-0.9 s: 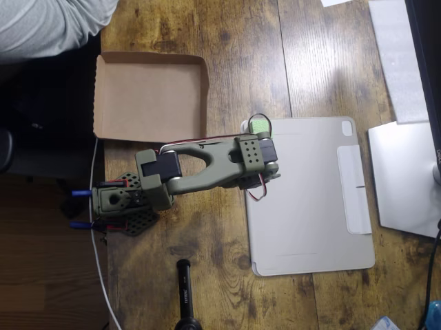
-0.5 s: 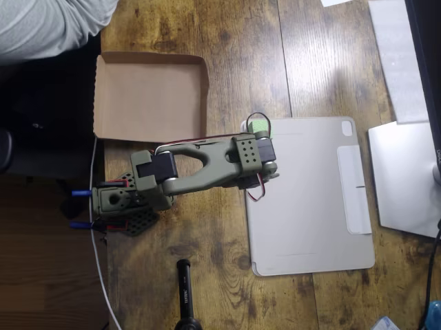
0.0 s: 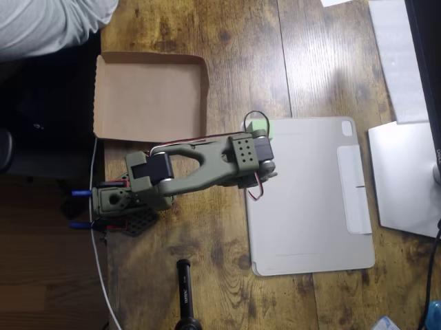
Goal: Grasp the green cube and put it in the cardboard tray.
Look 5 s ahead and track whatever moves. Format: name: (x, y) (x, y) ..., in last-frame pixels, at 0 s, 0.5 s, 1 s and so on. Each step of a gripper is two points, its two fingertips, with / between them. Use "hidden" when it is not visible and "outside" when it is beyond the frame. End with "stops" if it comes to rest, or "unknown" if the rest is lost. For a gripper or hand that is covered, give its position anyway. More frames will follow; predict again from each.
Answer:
gripper: (202, 186)/(202, 186) (216, 181)/(216, 181) (222, 175)/(222, 175) (230, 140)/(230, 140) (240, 135)/(243, 135) (245, 138)/(260, 133) (242, 140)/(263, 130) (242, 146)/(263, 135) (244, 147)/(254, 141) (247, 144)/(256, 139) (241, 137)/(248, 134)

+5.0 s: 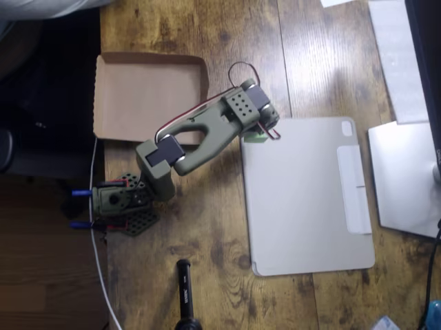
green cube: (254, 131) (215, 113) (187, 111) (184, 113) (182, 114) (179, 115) hidden hidden (176, 119) stops
gripper: (241, 137)/(248, 134) (204, 123)/(209, 118) (177, 122)/(181, 116) (173, 127)/(177, 122) (170, 126)/(174, 120) (169, 130)/(176, 118) (169, 129)/(178, 110) (222, 133)/(230, 128) (208, 171)/(208, 171) (197, 182)/(197, 182) (197, 188)/(197, 188)

